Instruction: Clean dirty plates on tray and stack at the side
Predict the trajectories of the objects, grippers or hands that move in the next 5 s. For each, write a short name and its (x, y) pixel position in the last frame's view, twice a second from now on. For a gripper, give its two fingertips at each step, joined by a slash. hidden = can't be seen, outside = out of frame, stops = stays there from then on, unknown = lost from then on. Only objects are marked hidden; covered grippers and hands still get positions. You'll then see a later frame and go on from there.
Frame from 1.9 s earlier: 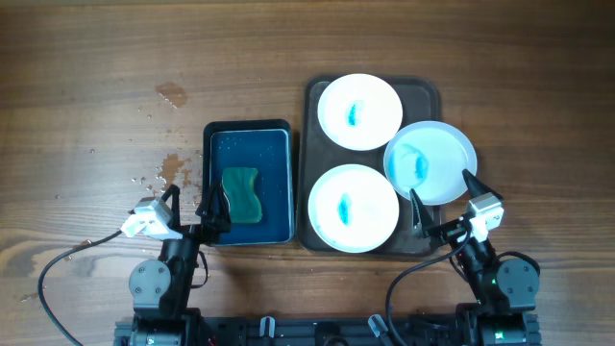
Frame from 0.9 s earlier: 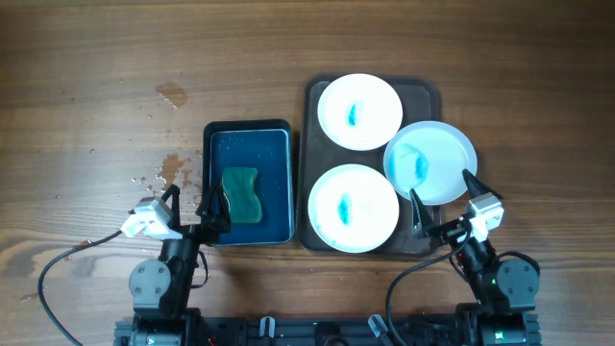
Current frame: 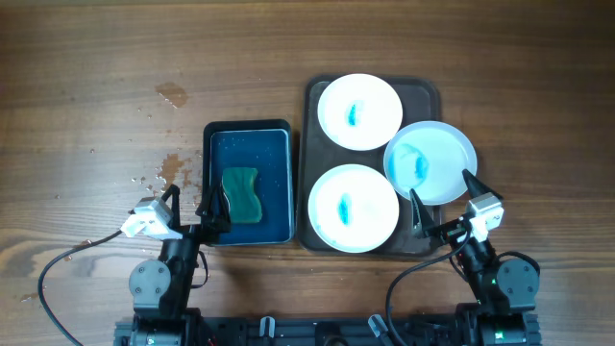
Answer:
robot's left gripper: (176, 186)/(216, 181) (176, 186)/(216, 181) (176, 186)/(216, 181) (176, 186)/(216, 181) (176, 186)/(216, 181) (176, 186)/(216, 181) (176, 186)/(216, 181) (176, 185)/(215, 181) (183, 171)/(225, 181) (199, 186)/(240, 164) (225, 207)/(251, 195)
robot's right gripper: (413, 190)/(462, 171) (413, 190)/(462, 171) (413, 190)/(462, 171) (413, 190)/(462, 171) (413, 190)/(462, 171) (413, 190)/(462, 171) (413, 190)/(462, 171) (413, 190)/(462, 171) (418, 188)/(466, 166) (410, 161)/(450, 154) (400, 221)/(420, 223)

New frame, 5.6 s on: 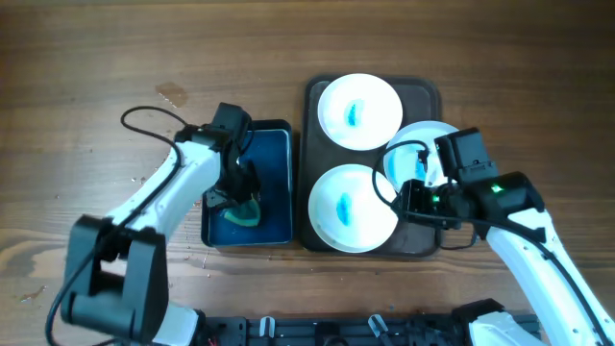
green sponge: (241, 204) (244, 205) (247, 207) (260, 199) (294, 204) (329, 208) (363, 210) (320, 197) (241, 211) (242, 209) (242, 206)
white plate: (353, 209) (352, 208) (352, 207) (351, 206) (349, 205) (348, 204) (350, 199) (350, 199) (355, 207) (309, 181) (264, 156)
robot's left gripper: (243, 200)/(245, 199) (238, 193)/(252, 189) (246, 198)/(254, 196) (265, 171)/(266, 171) (362, 209)/(362, 209) (324, 198)/(324, 198) (371, 208)/(371, 208) (317, 192)/(318, 192) (240, 203)/(240, 203) (191, 189)/(236, 167) (178, 193)/(224, 170)
robot's right gripper: (393, 206)/(410, 210) (389, 208)/(399, 211) (392, 208)/(393, 209) (392, 209)/(393, 209) (393, 209)/(393, 209) (390, 211)/(390, 211) (391, 211)/(391, 211) (391, 211)/(391, 211) (396, 215)/(396, 215) (367, 164)/(368, 164) (313, 153)/(313, 152)

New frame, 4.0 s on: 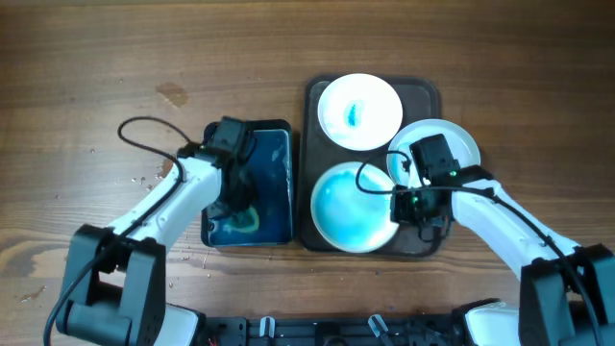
white plate: (355, 207) (309, 181) (264, 156) (256, 151) (252, 148) (305, 148) (489, 136) (532, 156) (490, 162) stops
pale blue plate: (433, 161) (433, 161) (433, 161) (433, 161) (433, 161) (433, 161) (433, 161) (432, 162) (426, 165) (411, 170) (366, 201)
white plate: (359, 111) (359, 111) (359, 111) (359, 111) (359, 111) (359, 111) (359, 111) (359, 111) (357, 111) (347, 111) (347, 111)
robot's left gripper: (240, 203)/(240, 203) (191, 189)/(236, 167) (178, 193)/(224, 170) (178, 193)/(225, 170) (178, 193)/(225, 170) (178, 193)/(225, 170) (178, 193)/(225, 170) (178, 193)/(225, 170) (178, 193)/(225, 170) (178, 193)/(225, 170) (206, 190)/(240, 177)
robot's right gripper: (396, 215)/(396, 215) (367, 164)/(368, 164) (313, 153)/(313, 152) (294, 152)/(295, 152) (283, 143)/(283, 143) (319, 139)/(320, 139) (559, 134)/(559, 135) (552, 181)/(552, 182) (467, 142)/(495, 155) (467, 186)/(467, 186) (405, 198)/(416, 200)

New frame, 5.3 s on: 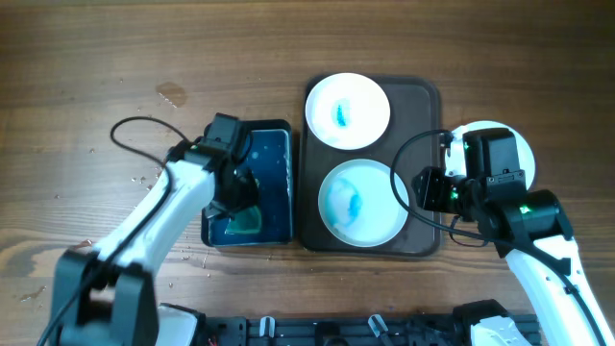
green sponge: (243, 209) (282, 193) (322, 185) (352, 193) (333, 189) (286, 201) (239, 212) stops
pale blue plate: (363, 203) (363, 202) (361, 201) (356, 196) (356, 194) (359, 198) (362, 202) (274, 161) (264, 156) (257, 151) (318, 141)
robot's left gripper: (235, 207)/(251, 201) (239, 186)/(239, 186) (331, 177)/(332, 177) (322, 184)/(323, 184) (378, 189)/(378, 189) (321, 190)/(321, 190) (238, 200)/(240, 199) (173, 202)/(214, 175) (164, 204)/(205, 177) stops
robot's right gripper: (414, 182)/(429, 184) (415, 195)/(430, 200) (398, 202)/(399, 202) (395, 201)/(395, 201) (396, 201)/(396, 201) (395, 201)/(396, 201) (403, 208)/(403, 208) (318, 149)/(318, 148) (295, 144)/(295, 143) (291, 146)/(291, 146) (366, 114)/(366, 114)

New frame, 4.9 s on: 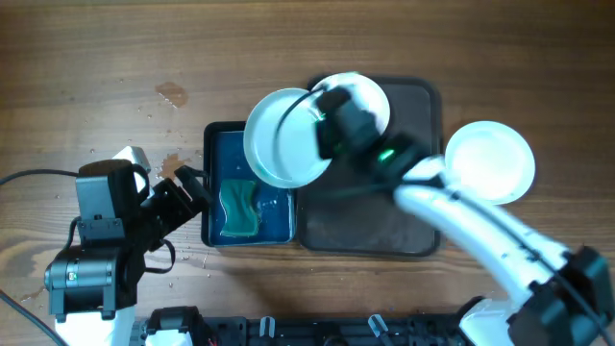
green sponge: (238, 208) (238, 208) (238, 208) (238, 208) (240, 208) (249, 188) (286, 179) (359, 193) (363, 181) (320, 188) (255, 188)
pale blue plate: (289, 137) (433, 155) (491, 161) stops
white plate: (347, 111) (347, 111) (347, 111) (362, 132) (366, 179) (363, 189) (362, 189) (358, 189) (353, 191) (351, 198) (354, 186)
robot's left gripper: (164, 204)/(205, 177) (164, 204)/(205, 177) (164, 204)/(205, 177) (164, 204)/(205, 177) (193, 205)/(228, 187) (237, 207)/(238, 207) (304, 153)/(304, 153) (336, 187)/(336, 187) (380, 180)/(380, 180) (319, 188)/(319, 188) (236, 177)/(236, 177)
robot's right gripper: (331, 121)/(332, 121) (526, 181)/(529, 185) (382, 96)/(407, 95) (397, 115)/(397, 115) (403, 186)/(414, 188) (399, 199)/(416, 202) (399, 192)/(399, 192) (397, 194)/(397, 194) stops

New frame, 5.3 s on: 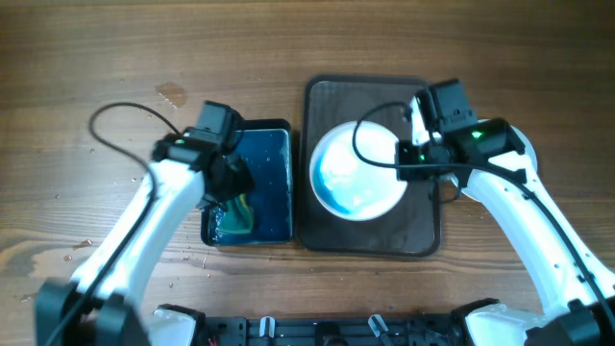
white plate: (358, 170) (295, 148) (268, 137) (269, 137) (288, 127) (438, 151) (475, 160) stops
robot's left gripper: (220, 197)/(246, 186) (141, 206)/(185, 174) (139, 208)/(183, 176) (139, 208)/(183, 176) (139, 208)/(184, 176) (139, 208)/(184, 177) (139, 208)/(184, 177) (139, 208)/(183, 177) (139, 208)/(183, 176) (139, 208)/(183, 176) (127, 195)/(171, 163)
robot's right gripper: (405, 166)/(405, 166) (317, 130)/(317, 130) (294, 135)/(294, 135) (297, 133)/(297, 133) (301, 139)/(301, 139) (527, 167)/(527, 168) (436, 181)/(453, 182) (428, 192)/(485, 164) (405, 194)/(454, 172) stops

